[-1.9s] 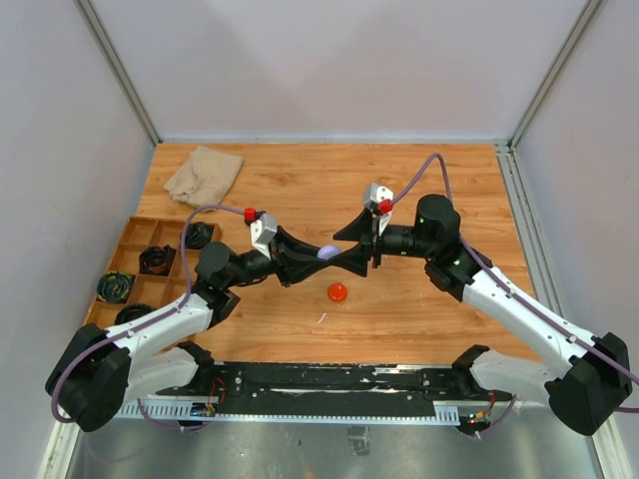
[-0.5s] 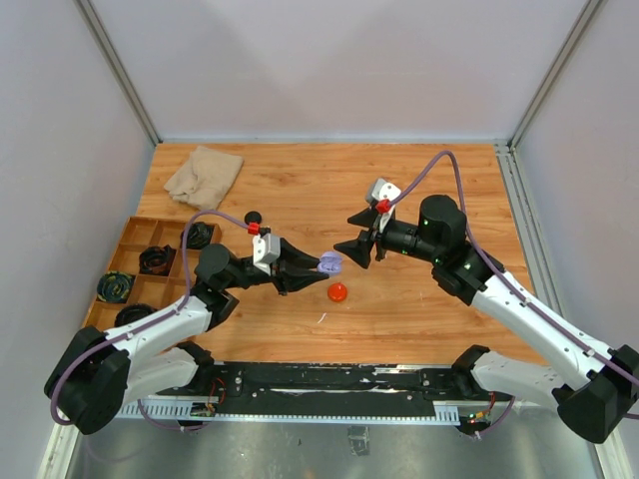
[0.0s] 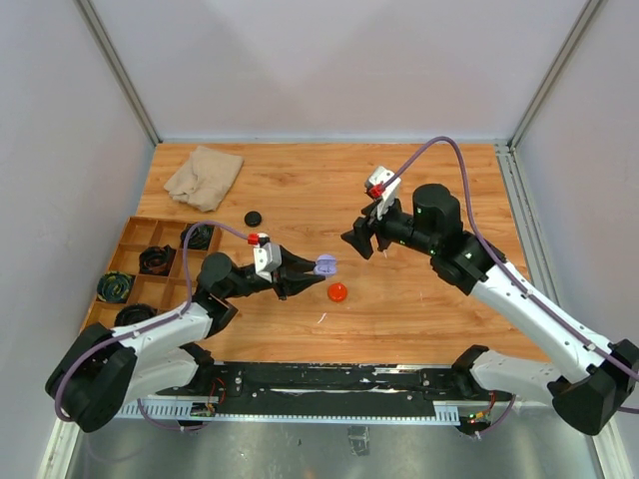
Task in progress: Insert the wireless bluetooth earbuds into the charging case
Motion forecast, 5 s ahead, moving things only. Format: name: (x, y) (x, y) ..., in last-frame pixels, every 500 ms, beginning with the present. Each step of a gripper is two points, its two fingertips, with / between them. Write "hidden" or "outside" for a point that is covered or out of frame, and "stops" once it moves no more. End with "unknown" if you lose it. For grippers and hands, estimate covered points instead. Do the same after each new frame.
purple charging case: (326, 265) (317, 263) (314, 265) stops
purple earbud: hidden (419, 237) (419, 237) hidden hidden hidden hidden hidden hidden (392, 254) (392, 255)
robot's left gripper: (323, 267)/(325, 276) (315, 265)/(318, 274) (312, 267)/(315, 276) (311, 269)/(315, 277) (311, 269)/(315, 277) stops
robot's right gripper: (342, 234)/(361, 211) (380, 230)/(404, 219) (407, 227)/(431, 223) (406, 236)/(424, 234) (406, 238)/(421, 236) (407, 243)/(418, 242) (406, 245)/(412, 244) (395, 251)/(400, 250) (387, 263)/(395, 261) (390, 264)/(399, 261) (389, 251)/(397, 249)

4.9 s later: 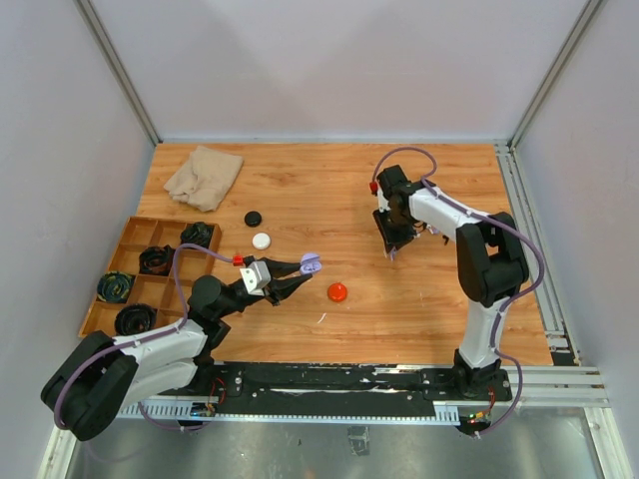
purple charging case: (310, 263) (310, 263) (310, 262) (308, 258) (305, 254) stops
purple earbud: (392, 254) (393, 255) (387, 251) (371, 240) (355, 228) (333, 235) (312, 247) (306, 253) (305, 254) stops
robot's left gripper: (308, 265)/(312, 273) (308, 265)/(312, 274) (308, 265)/(311, 273) (305, 261)/(309, 270) (304, 258)/(308, 266) stops
robot's right gripper: (389, 251)/(396, 248) (391, 254)/(398, 252) (393, 254)/(397, 252) (383, 229)/(387, 227) (356, 220)/(360, 217) (329, 237)/(331, 232) (309, 249)/(311, 243) (305, 253)/(306, 247) (304, 260)/(307, 246) (315, 255)/(324, 232) (369, 219)/(390, 205)

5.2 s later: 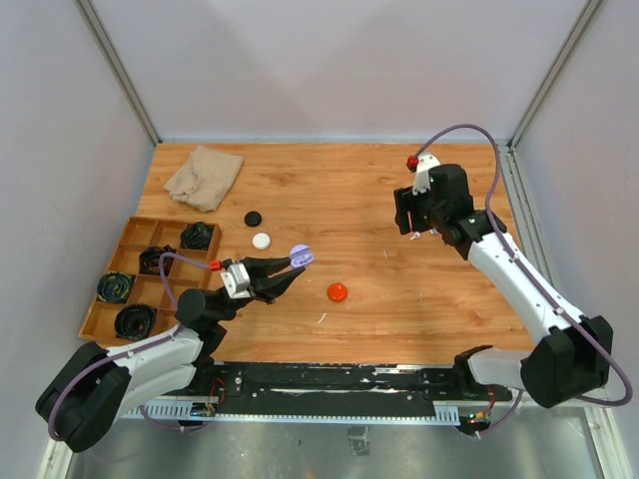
purple earbud: (434, 230) (434, 230) (434, 230) hidden hidden hidden hidden hidden hidden (381, 278) (381, 278)
robot's right gripper: (397, 218)/(419, 211) (432, 216)/(446, 215) (435, 222)/(444, 223) (434, 230)/(442, 230) (434, 233)/(442, 233) (435, 233)/(441, 233) (434, 249)/(439, 249) (391, 280)/(398, 279) (371, 281)/(383, 278) (365, 271)/(380, 265) (369, 279)/(385, 268)

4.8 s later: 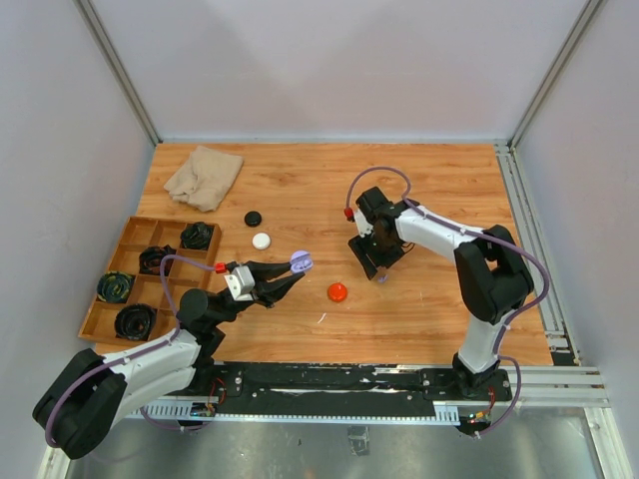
purple earbud: (381, 278) (381, 278) hidden (378, 283) (378, 283) (376, 277) (373, 270) (367, 263) (344, 250) (323, 240) (307, 251)
robot's right gripper: (369, 277)/(385, 267) (370, 286)/(385, 275) (369, 297)/(383, 287) (372, 282)/(383, 273) (372, 284)/(380, 276) (374, 285)/(380, 279) (374, 282)/(378, 279) (364, 259)/(368, 256) (348, 235)/(352, 231) (319, 243)/(322, 238) (300, 254)/(302, 249)

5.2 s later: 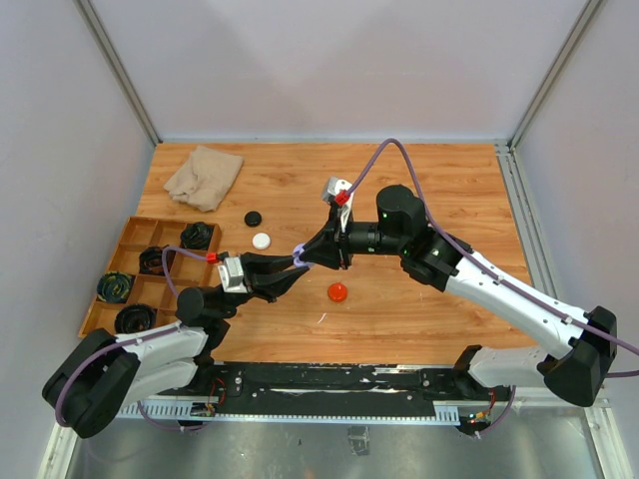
purple charging case: (304, 255) (305, 255) (305, 255) (309, 260) (315, 264) (319, 264) (320, 264) (318, 266) (313, 282) (310, 300) (315, 300)
purple earbud: (302, 255) (302, 258) (304, 260) (306, 265) (311, 268) (314, 268) (316, 266) hidden hidden hidden hidden
robot's left gripper: (304, 257)/(308, 266) (304, 257)/(308, 266) (305, 258)/(308, 267) (309, 261)/(312, 270) (315, 268)/(317, 277) (318, 265)/(321, 274) (319, 264)/(321, 272) (319, 261)/(322, 267) (309, 284)/(313, 286) (306, 306)/(312, 304) (313, 304)/(324, 300)
robot's right gripper: (299, 256)/(301, 250) (301, 257)/(303, 251) (303, 260)/(306, 251) (309, 264)/(315, 244) (317, 277)/(324, 238) (316, 290)/(319, 252) (320, 291)/(321, 253) (327, 290)/(330, 252) (338, 285)/(353, 250) (341, 283)/(358, 250) (342, 282)/(360, 248)

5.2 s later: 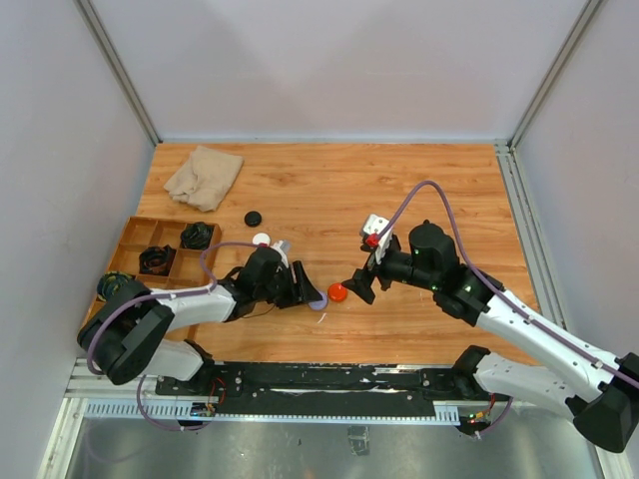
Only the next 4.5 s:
robot's left gripper: (306, 300)/(321, 296) (264, 271)/(291, 264) (243, 248)/(273, 241) (245, 246)/(271, 241) (253, 241)/(271, 238) (270, 252)/(287, 253) (300, 247)/(315, 257) (320, 245)/(329, 264) (334, 250)/(337, 271) (336, 252)/(339, 273)
robot's right gripper: (342, 282)/(360, 248) (343, 282)/(361, 247) (343, 282)/(360, 247) (342, 283)/(360, 248) (342, 283)/(359, 248) (343, 282)/(362, 250) (363, 254)/(385, 242) (355, 252)/(370, 243) (333, 260)/(342, 250) (330, 261)/(335, 254)

